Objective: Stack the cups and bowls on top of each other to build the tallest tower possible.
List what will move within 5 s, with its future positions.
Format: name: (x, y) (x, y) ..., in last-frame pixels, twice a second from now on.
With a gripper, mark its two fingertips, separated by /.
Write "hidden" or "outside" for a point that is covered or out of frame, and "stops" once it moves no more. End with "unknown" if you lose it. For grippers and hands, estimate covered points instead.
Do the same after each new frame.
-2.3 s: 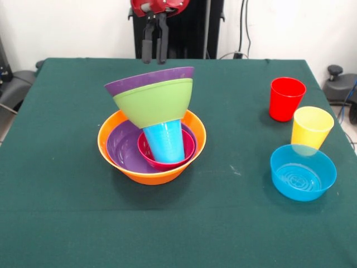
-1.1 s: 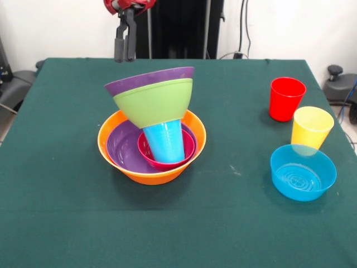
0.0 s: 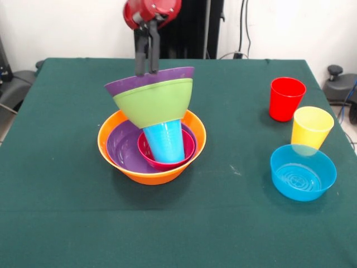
robot gripper: (139, 75)/(153, 73) (157, 94)/(170, 92) (153, 86)/(166, 84) (136, 56)/(148, 48) (141, 58)/(151, 51) (170, 69)/(180, 64) (180, 69)/(190, 65) (181, 69)/(191, 65) (180, 67)/(190, 63) (176, 63)/(185, 60) (170, 61)/(178, 58)

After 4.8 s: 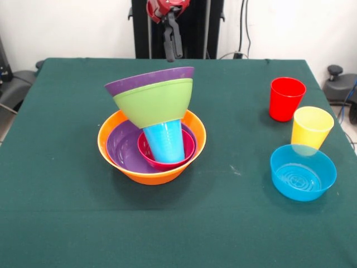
purple bowl: (152, 91) (152, 91) (152, 91) (151, 91) (147, 93) stops
robot gripper: (171, 61)/(179, 58) (168, 61)/(177, 58) (171, 66)/(179, 62) (183, 78)/(192, 76) (179, 79)/(189, 78) (174, 76)/(183, 75) (169, 72)/(179, 69) (165, 71)/(175, 69) (164, 76)/(174, 75) (165, 79)/(175, 79) (165, 79)/(176, 80)

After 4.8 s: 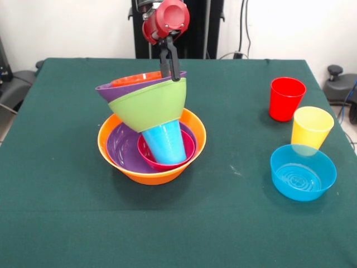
purple bowl: (145, 95) (146, 95) (150, 95) (157, 95) (161, 95) (162, 94) (159, 92) (144, 92) (140, 96) (145, 98) (152, 96)
green bowl: (150, 104) (150, 104) (153, 105) (158, 107) (161, 107) (162, 107) (160, 107) (151, 108) (149, 108) (153, 108) (159, 107)
robot gripper: (166, 80)/(176, 80) (164, 79)/(175, 79) (165, 79)/(173, 78) (167, 79)/(172, 79) (172, 78)/(176, 79) (174, 76)/(178, 78) (169, 73)/(173, 74) (150, 71)/(154, 73) (150, 76)/(153, 80) (159, 84)/(163, 88) (163, 81)/(167, 85)

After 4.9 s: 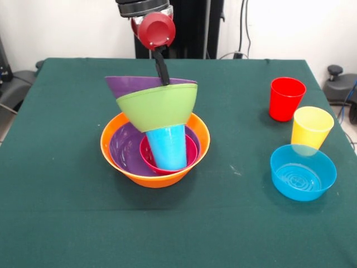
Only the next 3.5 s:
purple bowl: (151, 97) (156, 95) (171, 92) (184, 96) (181, 98) (161, 100) (121, 100) (101, 105)
green bowl: (158, 107) (162, 109) (174, 110) (184, 113) (179, 114) (159, 116) (123, 116) (108, 120)
small red-orange bowl: hidden (157, 89) (176, 85) (192, 90) (190, 94) (171, 95) (130, 92) (108, 96)
blue cup: (167, 146) (168, 149) (168, 150) (162, 152) (151, 151) (137, 151) (129, 157) (129, 160)
small crimson bowl: (168, 155) (168, 155) (167, 156) (161, 157) (149, 157) (136, 159) (129, 164) (129, 166)
wide purple bowl: (155, 150) (156, 150) (156, 149) (156, 148) (155, 149) (150, 152) (141, 156) (139, 157)
large orange bowl: (155, 148) (156, 149) (156, 148) (157, 148) (155, 148) (150, 151) (141, 155) (138, 156)
robot gripper: (163, 82)/(166, 85) (166, 80)/(170, 84) (186, 96)/(190, 100) (205, 108)/(210, 112) (194, 110)/(199, 114) (157, 105)/(161, 109) (108, 103)/(110, 107) (89, 105)/(91, 109)

